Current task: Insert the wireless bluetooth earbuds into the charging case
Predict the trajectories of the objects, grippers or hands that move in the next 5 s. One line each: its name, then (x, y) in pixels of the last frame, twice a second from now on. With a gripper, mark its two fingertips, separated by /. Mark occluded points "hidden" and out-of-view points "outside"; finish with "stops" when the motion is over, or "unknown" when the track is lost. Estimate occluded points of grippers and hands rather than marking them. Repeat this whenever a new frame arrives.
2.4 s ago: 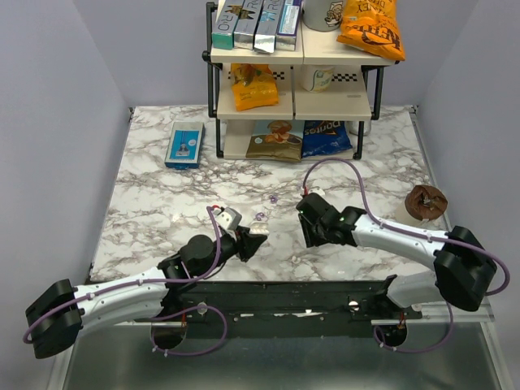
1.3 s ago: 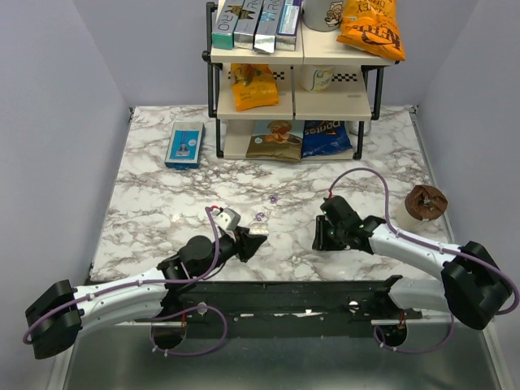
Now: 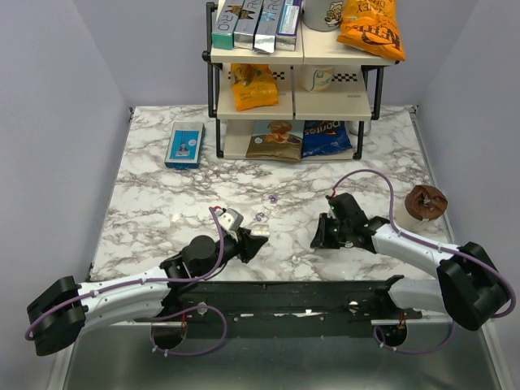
white charging case: (260, 232) (262, 233) (278, 239) (295, 249) (293, 255) (291, 252) (291, 247) (293, 245) stops
white earbud: (314, 249) hidden hidden (311, 238) (309, 249) (302, 248) (297, 246) (296, 242) stops
robot's left gripper: (263, 233)/(268, 237) (263, 233)/(268, 237) (287, 249)/(289, 255) (297, 257)/(296, 264) (296, 258)/(295, 265) (299, 255)/(298, 262) (301, 251)/(300, 258) (302, 250)/(301, 257) stops
robot's right gripper: (313, 244)/(316, 245) (315, 236)/(315, 236) (311, 216)/(311, 216) (315, 235)/(315, 235) (312, 248)/(312, 248) (303, 247)/(303, 247) (298, 246)/(298, 246) (299, 239)/(299, 239) (299, 236)/(299, 236) (300, 239)/(300, 239) (298, 240)/(298, 240)

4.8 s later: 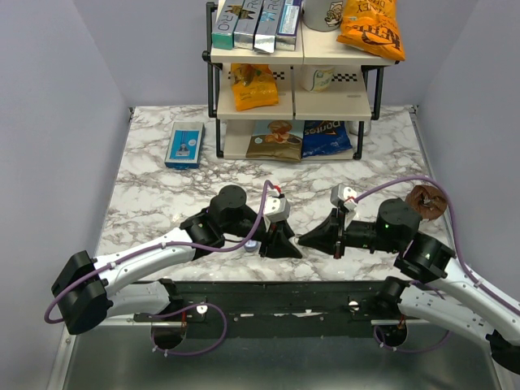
white charging case: (295, 245) (295, 245) (300, 242) (267, 223) (250, 213) (243, 212) (243, 213) (245, 214) (246, 215) (247, 215) (253, 217)
white earbud: (297, 241) (295, 241) (298, 242) (265, 225) (248, 214) hidden hidden hidden hidden hidden hidden
robot's left gripper: (304, 247)/(303, 254) (303, 248)/(303, 255) (303, 246)/(302, 254) (270, 225)/(274, 231) (251, 214)/(257, 218) (246, 213)/(252, 217) (247, 214)/(253, 218) (248, 216)/(253, 219) (249, 216)/(254, 219) (249, 216)/(255, 220) (257, 219)/(262, 223)
robot's right gripper: (299, 240)/(299, 240) (297, 243)/(298, 240) (309, 236)/(314, 221) (305, 237)/(313, 233) (292, 261)/(300, 255) (290, 264)/(296, 259) (288, 261)/(295, 256) (291, 255)/(296, 252) (295, 252)/(295, 252) (300, 249)/(300, 249) (296, 225)/(296, 225)

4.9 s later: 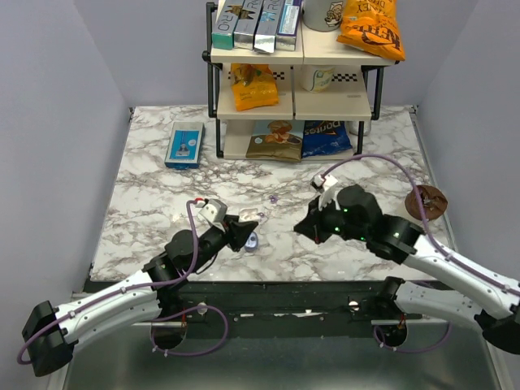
white charging case: (249, 216) (267, 223) (284, 230) (289, 234) (289, 236) (290, 239) (290, 240) (291, 239) (292, 239) (291, 234) (290, 232)
robot's left gripper: (252, 217)/(258, 221) (281, 228)/(284, 234) (292, 233)/(293, 241) (296, 241)/(296, 249) (297, 243)/(297, 251) (298, 243)/(298, 251) (298, 243)/(298, 251) (298, 242)/(298, 250) (298, 242)/(297, 249) (296, 234)/(297, 242) (296, 231)/(297, 238)
robot's right gripper: (295, 228)/(295, 228) (302, 239)/(302, 239) (304, 242)/(304, 242) (302, 241)/(302, 241) (301, 243)/(301, 243) (300, 243)/(300, 243) (300, 244)/(300, 242) (300, 247)/(302, 238) (315, 214)/(322, 206) (301, 215)/(308, 211) (297, 223)/(303, 218)

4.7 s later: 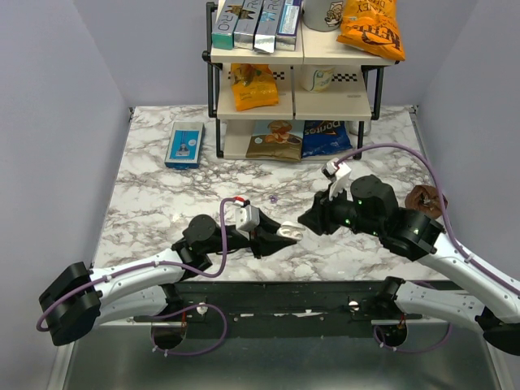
white charging case: (291, 232) (290, 232) (289, 226) hidden hidden (310, 196) stops
robot's left gripper: (296, 232)/(297, 240) (296, 231)/(298, 239) (294, 205)/(298, 209) (317, 203)/(322, 204) (315, 194)/(320, 194) (310, 196)/(319, 195) (276, 187)/(287, 186) (229, 212)/(251, 208) (225, 237)/(249, 232) (235, 235)/(260, 234) (241, 235)/(257, 237)
robot's right gripper: (298, 219)/(305, 214) (297, 223)/(303, 218) (319, 211)/(330, 206) (328, 209)/(340, 206) (330, 210)/(341, 207) (332, 212)/(343, 208) (332, 214)/(343, 211) (319, 222)/(331, 219) (306, 227)/(318, 223) stops

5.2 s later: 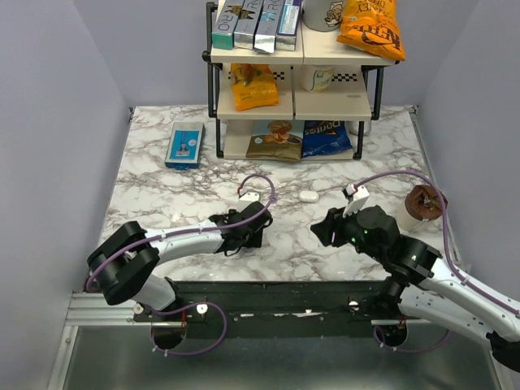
robot's left gripper: (242, 236)/(258, 238) (238, 239)/(256, 243) (242, 240)/(255, 244) (273, 231)/(280, 243) (278, 219)/(278, 232) (278, 222)/(277, 234) (281, 215)/(281, 233) (267, 178)/(270, 180) (252, 191)/(277, 186) (250, 217)/(273, 205) (271, 227)/(294, 214)
robot's right gripper: (312, 226)/(323, 222) (312, 226)/(323, 222) (314, 227)/(325, 223) (321, 225)/(332, 220) (333, 224)/(343, 219) (334, 225)/(345, 221) (333, 225)/(344, 221) (332, 224)/(343, 219) (328, 221)/(339, 216) stops

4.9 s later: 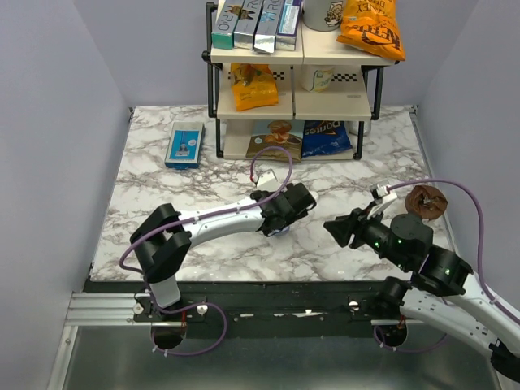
blue-purple oval charging case: (279, 227) hidden hidden hidden (279, 227) (279, 227) (280, 229) (278, 231) (277, 232) (279, 235) (282, 240)
robot's left gripper: (273, 222)/(297, 210) (271, 230)/(294, 218) (267, 235)/(291, 226) (268, 234)/(291, 227) (268, 234)/(290, 229) (269, 234)/(289, 229) (272, 235)/(288, 230) (263, 230)/(281, 227) (270, 222)/(282, 238) (279, 226)/(284, 247) (282, 229)/(287, 250)
robot's right gripper: (325, 222)/(335, 218) (327, 224)/(337, 219) (327, 224)/(337, 220) (326, 223)/(336, 219) (325, 224)/(335, 220) (325, 225)/(335, 220) (325, 225)/(335, 221) (328, 221)/(338, 217) (324, 218)/(336, 213) (295, 236)/(309, 223) (281, 236)/(296, 224)

